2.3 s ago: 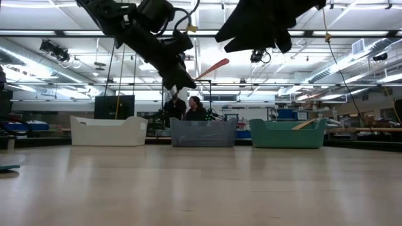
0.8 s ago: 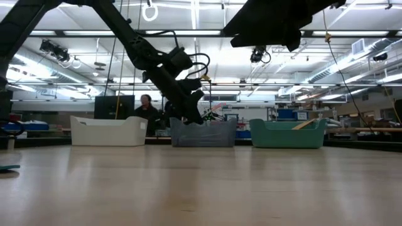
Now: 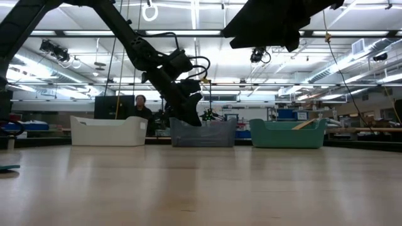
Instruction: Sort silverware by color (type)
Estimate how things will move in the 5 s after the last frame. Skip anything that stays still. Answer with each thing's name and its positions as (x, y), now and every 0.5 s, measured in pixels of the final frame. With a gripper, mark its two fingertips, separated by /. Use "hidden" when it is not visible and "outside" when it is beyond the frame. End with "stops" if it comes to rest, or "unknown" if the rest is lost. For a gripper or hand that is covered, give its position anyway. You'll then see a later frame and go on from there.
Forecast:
robot's left gripper: (198, 127)/(200, 126) (199, 112)/(201, 111) (187, 92)/(186, 91) (156, 91)/(152, 89) (115, 88)/(107, 84) (79, 78)/(64, 75) (65, 66)/(49, 65) (46, 53)/(26, 51) (58, 43)/(40, 43) (57, 59)/(38, 60) (10, 129)/outside
robot's right gripper: (225, 36)/(232, 46) (228, 41)/(234, 50) (225, 42)/(231, 52) (216, 50)/(222, 57) (210, 48)/(215, 52) (201, 30)/(207, 34) (193, 25)/(198, 30) (188, 20)/(193, 26) stops

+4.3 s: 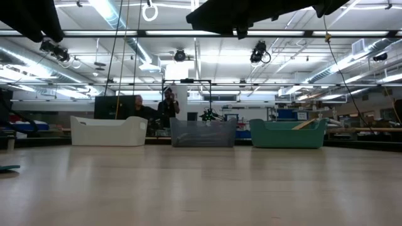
teal-handled utensil: (6, 168) (6, 168) (6, 168) (6, 168) (6, 168) (16, 165) (24, 158) (58, 127) (80, 94) (100, 62) (116, 68)
robot's left gripper: (59, 39)/(41, 39) (30, 106)/(6, 110) outside (12, 118)/outside outside outside outside (44, 131)/(43, 131) (87, 94)/(86, 94) (105, 62)/(105, 62) (113, 70)/(113, 70)
robot's right gripper: (188, 19)/(193, 26) (188, 17)/(192, 25) (188, 18)/(192, 26) (188, 19)/(192, 27) (188, 21)/(192, 28) (188, 21)/(193, 29) (188, 21)/(193, 29) (189, 24)/(193, 32) (193, 31)/(197, 40) (194, 28)/(198, 37) (194, 29)/(198, 38)

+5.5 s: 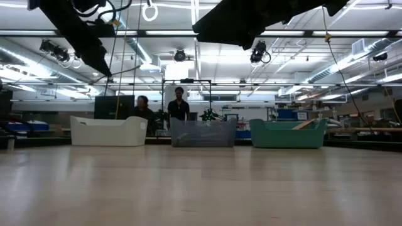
teal-handled utensil: (113, 75) (113, 83) (113, 92) (112, 104) (110, 112) (107, 118) (108, 120) (109, 121) hidden hidden hidden
robot's left gripper: (111, 76)/(111, 76) (114, 82)/(114, 82) (115, 93)/(115, 93) (113, 98)/(113, 99) (110, 112)/(110, 112) (103, 119)/(104, 120) (105, 122)/(105, 123) (105, 122)/(106, 125) (104, 119)/(107, 123) (122, 98)/(125, 102) (138, 83)/(141, 85)
robot's right gripper: (195, 30)/(198, 38) (195, 30)/(198, 38) (195, 27)/(198, 36) (200, 26)/(202, 36) (199, 24)/(201, 34) (199, 24)/(201, 34) (199, 24)/(201, 34) (199, 23)/(201, 34) (199, 23)/(201, 34) (205, 40)/(207, 48) (268, 85)/(268, 94)

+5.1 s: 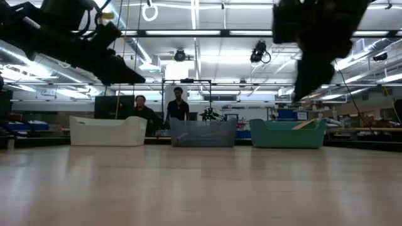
teal-handled fork: hidden hidden hidden hidden hidden hidden hidden hidden hidden (250, 76) (225, 58)
robot's left gripper: (143, 79)/(145, 81) (146, 67)/(146, 67) (145, 63)/(144, 61) (145, 63)/(144, 61) (145, 62)/(144, 61) (145, 63)/(144, 62) (145, 63)/(144, 61) (144, 53)/(141, 51) (138, 59)/(133, 61) (143, 22)/(139, 24) outside
robot's right gripper: (289, 91)/(289, 101) (394, 116)/(400, 121) outside outside outside outside outside outside (298, 101)/(299, 103) (238, 67)/(238, 69) (219, 49)/(219, 50)

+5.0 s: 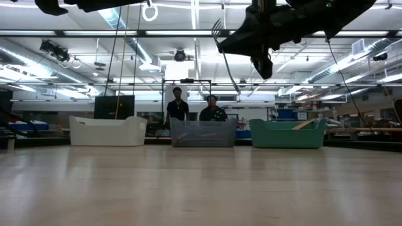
teal-handled fork: (225, 58) (217, 30) (213, 21) (211, 22) (210, 21) (210, 20) (210, 20) (205, 25) (201, 30) (194, 38) (180, 59)
robot's left gripper: outside outside (183, 3)/(181, 16) (212, 5)/(208, 22) (217, 10)/(214, 28) (219, 13)/(217, 22) (218, 16)/(218, 18) (216, 20)/(216, 21) (215, 21)/(215, 22) (204, 32)/(204, 33) (193, 39)/(193, 39)
robot's right gripper: (219, 49)/(219, 50) (213, 27)/(213, 29) (212, 21)/(212, 23) (211, 24)/(212, 25) (211, 22)/(211, 23) (211, 20)/(211, 21) (211, 18)/(211, 21) (211, 14)/(212, 24) (215, 12)/(215, 29) (215, 35)/(217, 50) (216, 38)/(219, 51)

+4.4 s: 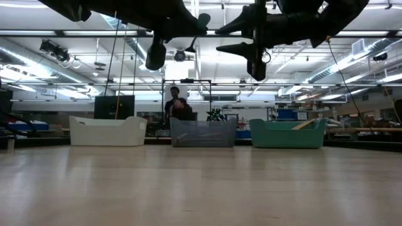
teal-handled fork: (197, 34) (182, 55) (168, 77) (157, 92) (150, 90) (128, 99) (111, 110) (109, 111) (112, 109) (107, 107) (103, 108)
robot's left gripper: (206, 30)/(206, 31) (194, 37)/(194, 38) (187, 61)/(187, 62) (169, 95)/(169, 95) (166, 84)/(166, 84) (139, 96)/(139, 97) (128, 105)/(128, 106) (119, 110)/(119, 111) (133, 103)/(133, 104) (130, 99)/(130, 99) (120, 104)/(120, 104)
robot's right gripper: (216, 32)/(216, 47) (215, 39)/(218, 52) (222, 33)/(226, 44) (227, 41)/(232, 51) (234, 52)/(238, 62) stops

